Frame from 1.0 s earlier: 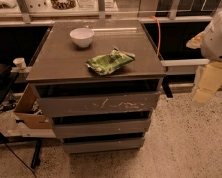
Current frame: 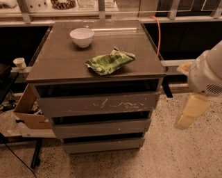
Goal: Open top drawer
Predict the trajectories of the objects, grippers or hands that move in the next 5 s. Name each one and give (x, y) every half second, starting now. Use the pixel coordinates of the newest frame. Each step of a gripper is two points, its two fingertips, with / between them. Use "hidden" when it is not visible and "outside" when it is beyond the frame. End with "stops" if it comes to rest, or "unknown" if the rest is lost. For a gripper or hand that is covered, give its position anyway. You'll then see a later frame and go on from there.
robot gripper: (178, 69)/(179, 128) (174, 74)/(174, 131) (170, 79)/(169, 134) (160, 83)/(160, 134) (152, 84)/(150, 132) (142, 85)/(140, 130) (138, 87)/(137, 130) (139, 88)/(138, 130) (139, 90)/(137, 129) (137, 87)/(135, 125) (134, 86)/(134, 122)

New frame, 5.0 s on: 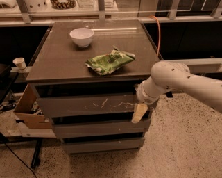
grey scratched drawer: (99, 99) (99, 99) (99, 99) (99, 100) (99, 101) (99, 101) (99, 102) (99, 103) (99, 105) (99, 106) (99, 108)
robot gripper: (134, 86)/(134, 122) (133, 87)/(134, 122) (132, 88)/(136, 123) (132, 88)/(138, 123) (133, 90)/(139, 123) (133, 90)/(140, 123) (133, 91)/(141, 123) (134, 93)/(142, 124) (135, 95)/(144, 126) (135, 96)/(144, 126) (135, 100)/(147, 128)

